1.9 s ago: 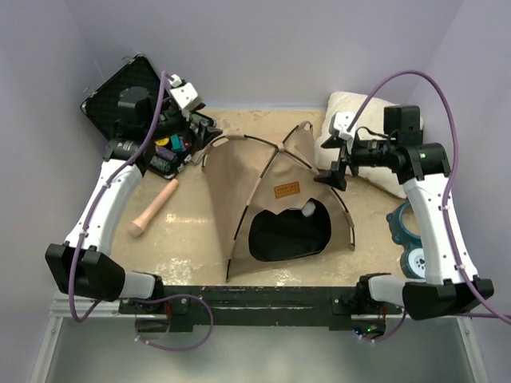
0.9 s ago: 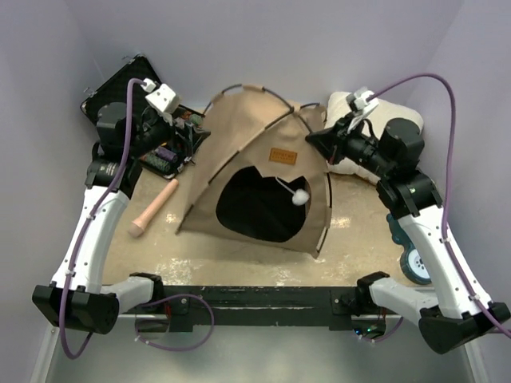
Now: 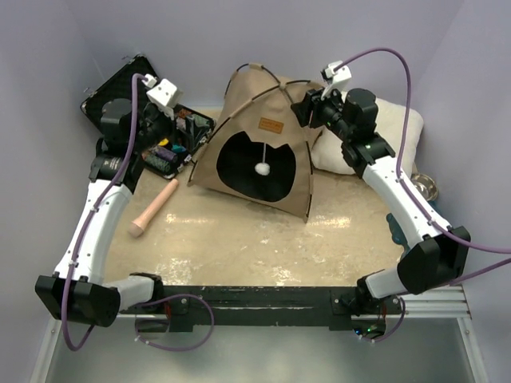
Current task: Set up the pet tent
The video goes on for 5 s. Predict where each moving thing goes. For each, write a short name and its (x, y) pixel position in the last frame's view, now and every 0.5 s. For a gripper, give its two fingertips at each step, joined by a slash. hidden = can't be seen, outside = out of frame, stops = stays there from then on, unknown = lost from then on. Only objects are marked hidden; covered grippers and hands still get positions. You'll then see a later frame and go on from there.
tan fabric pet tent: (257, 143) (256, 147) (255, 147) (255, 147) (255, 147) (255, 147) (257, 145) (265, 134) stops
white fluffy cushion: (368, 142) (368, 142) (368, 142) (367, 130) (340, 108) (276, 107) (249, 166) (257, 180) (264, 237) (258, 240) (258, 238)
robot's left gripper: (183, 107)/(208, 125) (178, 98)/(204, 115) (170, 84)/(196, 102) (175, 93)/(200, 109) (178, 111)/(199, 126) (183, 143)/(202, 153) (206, 146)/(219, 149) (182, 137)/(198, 148) (200, 197)/(213, 210) (212, 206)/(225, 218) (222, 213)/(235, 225)
robot's right gripper: (293, 105)/(306, 100) (319, 97)/(347, 83) (347, 158)/(368, 143) (355, 153)/(356, 152) (374, 67)/(375, 66) (289, 132)/(289, 131) (288, 149)/(289, 148) (298, 177)/(299, 176) (297, 258)/(286, 230) (323, 249)/(310, 219) (326, 257)/(307, 237)

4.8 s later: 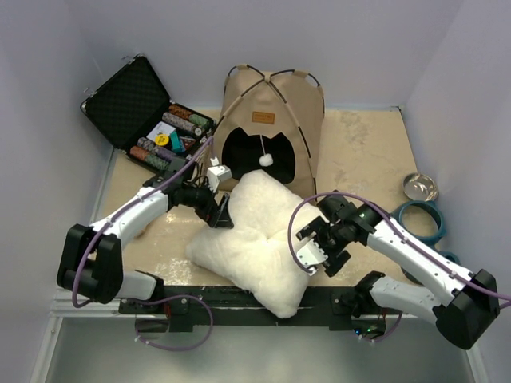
white fluffy cushion: (258, 240) (259, 232) (257, 223) (237, 205) (242, 190) (255, 179) (259, 174) (261, 173) (264, 165) (269, 156) (270, 155)
robot's left gripper: (220, 212)/(233, 225) (228, 216)/(233, 221) (239, 200)/(239, 200) (236, 189)/(236, 189) (247, 166)/(247, 166) (238, 151)/(245, 155) (205, 140)/(221, 153) (208, 182)/(223, 195) (230, 177)/(230, 177) (244, 151)/(244, 151) (236, 153)/(248, 165)
robot's right gripper: (327, 259)/(308, 236) (307, 246)/(307, 245) (275, 200)/(275, 200) (240, 186)/(240, 186) (270, 145)/(270, 145) (269, 154)/(278, 134) (281, 177)/(290, 148) (300, 221)/(302, 193) (297, 185)/(297, 185) (286, 154)/(286, 154) (295, 154)/(300, 145)

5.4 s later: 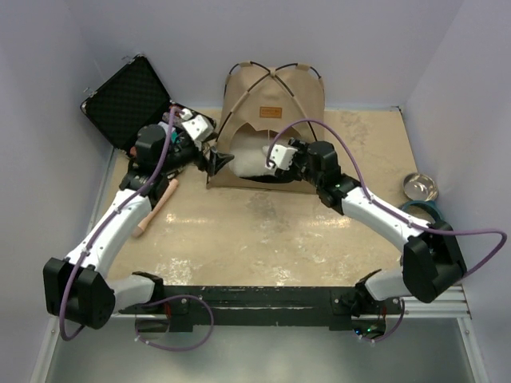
steel bowl: (420, 188) (420, 188) hidden hidden hidden hidden hidden (426, 205) (430, 210) hidden (398, 201)
teal pet feeder stand: (422, 243) (422, 243) (422, 243) (422, 243) (422, 243) (422, 243) (422, 243) (422, 239) (419, 231) (408, 224) (402, 223)
robot's left gripper: (219, 136)/(233, 155) (200, 152)/(219, 166) (200, 159)/(219, 172) (200, 153)/(219, 167) (199, 153)/(218, 167) (200, 153)/(219, 168) (200, 153)/(219, 167) (201, 149)/(220, 165) (196, 149)/(215, 166) stops
robot's right gripper: (286, 162)/(294, 144) (259, 173)/(264, 154) (321, 156)/(337, 135) (385, 180)/(406, 169) (391, 181)/(411, 173) (404, 188)/(404, 188) (409, 173)/(409, 173) (402, 217)/(402, 217) (406, 209)/(406, 209) (387, 206)/(396, 201) (380, 199)/(395, 192)

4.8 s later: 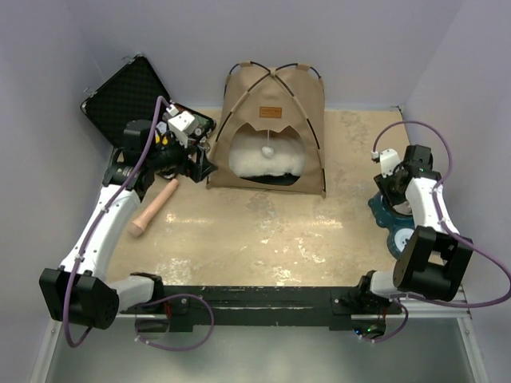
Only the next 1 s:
robot's left gripper: (198, 150)/(217, 166) (196, 142)/(216, 157) (173, 154)/(196, 162)
robot's right gripper: (387, 203)/(397, 198) (356, 178)/(374, 167) (318, 152)/(341, 134)

